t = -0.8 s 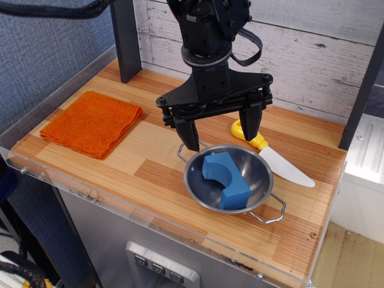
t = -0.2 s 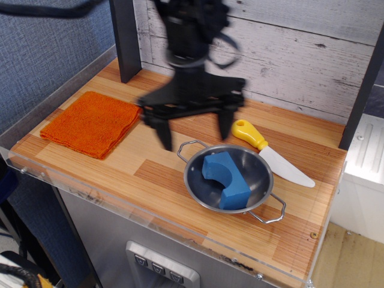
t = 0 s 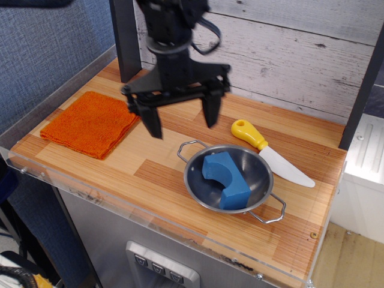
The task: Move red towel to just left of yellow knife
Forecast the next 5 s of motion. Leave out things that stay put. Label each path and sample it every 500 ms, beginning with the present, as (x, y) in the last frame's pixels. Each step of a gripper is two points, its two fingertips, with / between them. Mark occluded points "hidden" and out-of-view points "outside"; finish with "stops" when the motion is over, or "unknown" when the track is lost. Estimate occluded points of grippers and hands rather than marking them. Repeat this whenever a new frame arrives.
orange-red towel: (92, 124) (92, 124) (92, 124) (92, 124) (94, 121) (99, 114) (104, 107) (145, 106) (186, 106) (214, 118) (215, 124)
yellow-handled toy knife: (272, 154) (272, 154) (272, 154) (272, 154) (272, 154) (272, 154) (272, 154) (272, 154) (272, 154) (281, 164) (282, 169)
black robot gripper: (158, 138)/(211, 127) (114, 128)/(164, 113) (81, 121)/(127, 103) (67, 121)/(108, 101) (66, 125)/(103, 106) (75, 123)/(110, 104) (84, 120)/(116, 102) (125, 118)/(159, 104) (166, 115)/(202, 106) (192, 128)/(231, 121) (192, 133)/(233, 124)

